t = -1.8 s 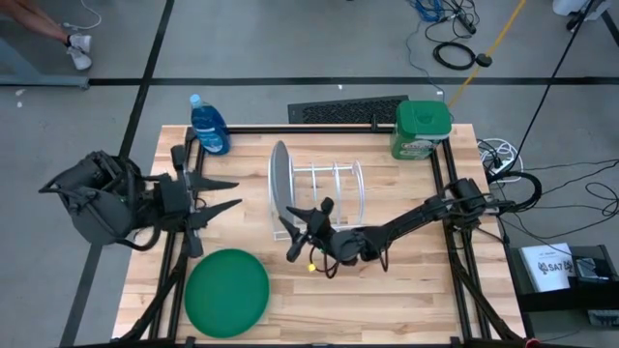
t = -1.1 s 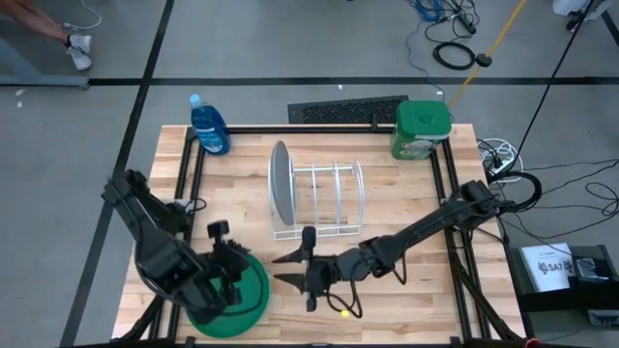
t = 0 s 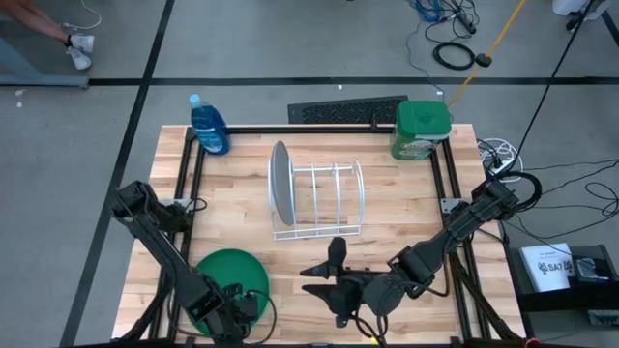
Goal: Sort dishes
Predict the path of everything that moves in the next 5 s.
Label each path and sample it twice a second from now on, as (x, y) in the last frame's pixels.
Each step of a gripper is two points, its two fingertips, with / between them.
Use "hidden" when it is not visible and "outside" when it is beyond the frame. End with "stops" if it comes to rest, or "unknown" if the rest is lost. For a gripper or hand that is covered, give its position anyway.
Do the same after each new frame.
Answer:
dark green plate: (226, 293) (226, 291) (231, 288) (240, 282) (250, 278) (263, 280) (274, 291) (279, 280) (283, 263) (287, 246) (301, 214)
robot's left gripper: (246, 326)/(246, 335) (246, 325)/(246, 334) (242, 328)/(242, 332) (235, 327)/(235, 327) (241, 318)/(241, 318) (239, 324)/(239, 324) (242, 334)/(242, 334) (248, 331)/(248, 331) (265, 316)/(263, 323) (250, 292)/(249, 305) (215, 269)/(219, 283)
robot's right gripper: (302, 287)/(301, 274) (302, 289)/(301, 276) (302, 290)/(301, 277) (302, 290)/(301, 277) (302, 290)/(301, 277) (304, 291)/(303, 278) (314, 306)/(311, 293) (316, 318)/(314, 312) (317, 316)/(317, 316) (306, 293)/(306, 293) (290, 246)/(290, 246)

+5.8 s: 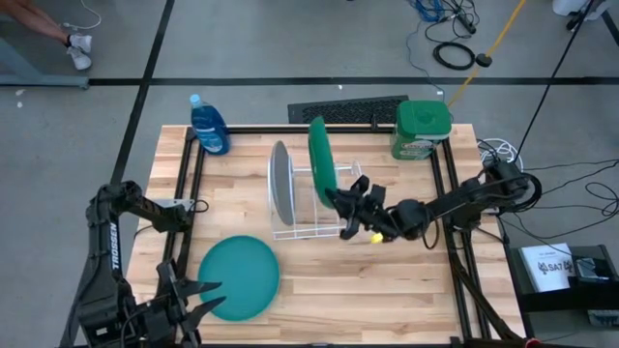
dark green plate: (323, 162) (313, 166) (302, 174) (301, 181) (301, 192) (298, 194) stops
robot's left gripper: (222, 286)/(226, 298) (224, 283)/(228, 295) (224, 283)/(228, 295) (224, 283)/(228, 295) (224, 282)/(228, 294) (224, 283)/(228, 294) (224, 283)/(228, 295) (250, 292)/(251, 304) (244, 317)/(242, 327) (248, 314)/(247, 323) (249, 313)/(248, 322)
robot's right gripper: (325, 190)/(325, 190) (324, 196)/(324, 196) (305, 195)/(306, 195) (301, 196)/(301, 196) (299, 198)/(300, 197) (297, 199)/(301, 196) (298, 199)/(304, 192) (295, 215)/(303, 203) (303, 225)/(311, 211) stops

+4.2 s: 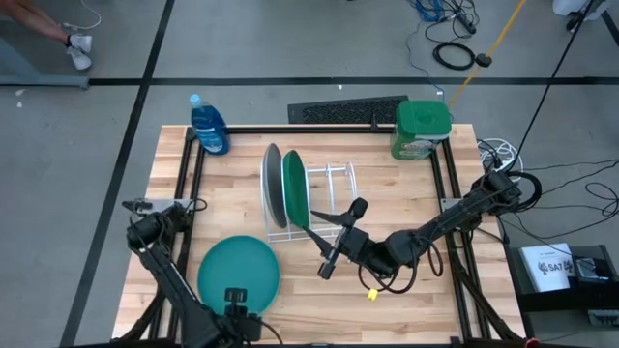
teal plate: (239, 278) (239, 278) (239, 278) (239, 278) (239, 278) (239, 278) (239, 278) (245, 279) (253, 280) stops
robot's left gripper: (244, 318)/(243, 328) (249, 312)/(248, 321) (250, 307)/(249, 317) (266, 300)/(267, 310) (258, 303)/(259, 312) (254, 312)/(254, 321) (250, 316)/(250, 325) (252, 319)/(252, 325) (256, 325)/(256, 325) (256, 326)/(256, 326) (251, 317)/(251, 324)

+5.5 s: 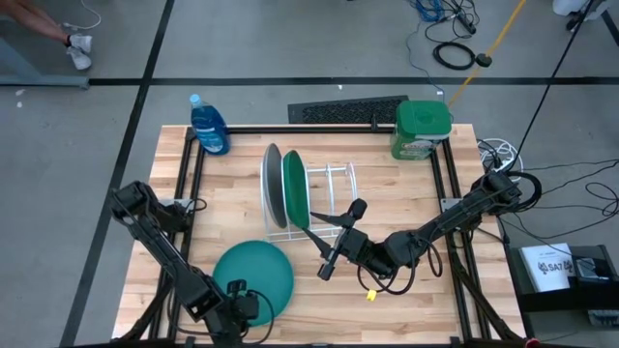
robot's left gripper: (251, 321)/(250, 327) (252, 325)/(251, 332) (253, 324)/(252, 331) (250, 322)/(250, 328) (250, 325)/(250, 326) (255, 321)/(255, 321) (257, 319)/(257, 319) stops
robot's right gripper: (303, 226)/(310, 212) (303, 226)/(310, 213) (303, 226)/(310, 213) (303, 226)/(310, 213) (303, 227)/(310, 213) (302, 227)/(310, 213) (297, 247)/(301, 232) (306, 296)/(302, 281) (307, 298)/(302, 285) (303, 295)/(299, 283) (302, 292)/(299, 285)

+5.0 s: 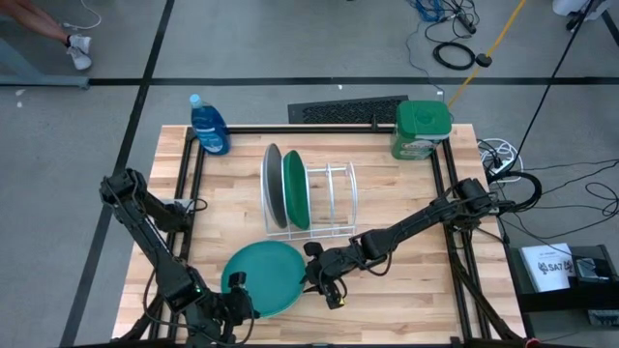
robot's right gripper: (302, 292)/(299, 284) (300, 293)/(299, 289) (295, 291)/(295, 291) (292, 302)/(289, 292) (294, 301)/(291, 288) (294, 301)/(291, 288) (296, 306)/(292, 294) (292, 310)/(288, 302) (288, 311)/(286, 307) (285, 314)/(281, 302) (286, 315)/(282, 303)

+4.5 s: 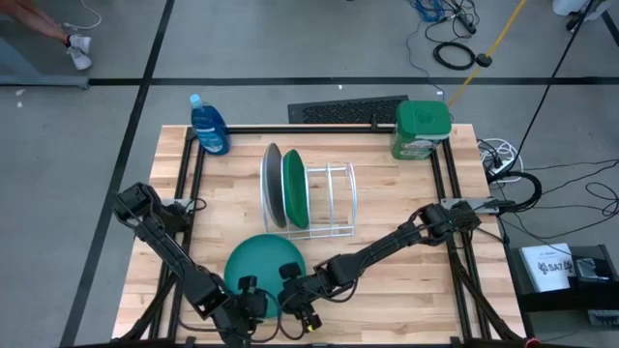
teal plate: (265, 276) (265, 276) (267, 276) (273, 278) (273, 276) (271, 279) (268, 284) (275, 285) (279, 285) (269, 287) (249, 251)
robot's left gripper: (263, 314)/(262, 324) (261, 315)/(261, 320) (265, 321)/(264, 322) (269, 321)/(269, 321) (271, 319)/(271, 319) (272, 315)/(271, 322) (269, 319)/(268, 325) (271, 319)/(271, 319) (276, 318)/(276, 318) (275, 303)/(274, 314) (234, 272)/(234, 288)
robot's right gripper: (285, 314)/(281, 302) (286, 315)/(282, 303) (287, 314)/(283, 303) (291, 317)/(286, 305) (291, 313)/(291, 312) (290, 315)/(290, 315) (282, 324)/(282, 324) (284, 328)/(280, 319) (283, 322)/(282, 319) (286, 322)/(285, 322) (257, 298)/(257, 298)

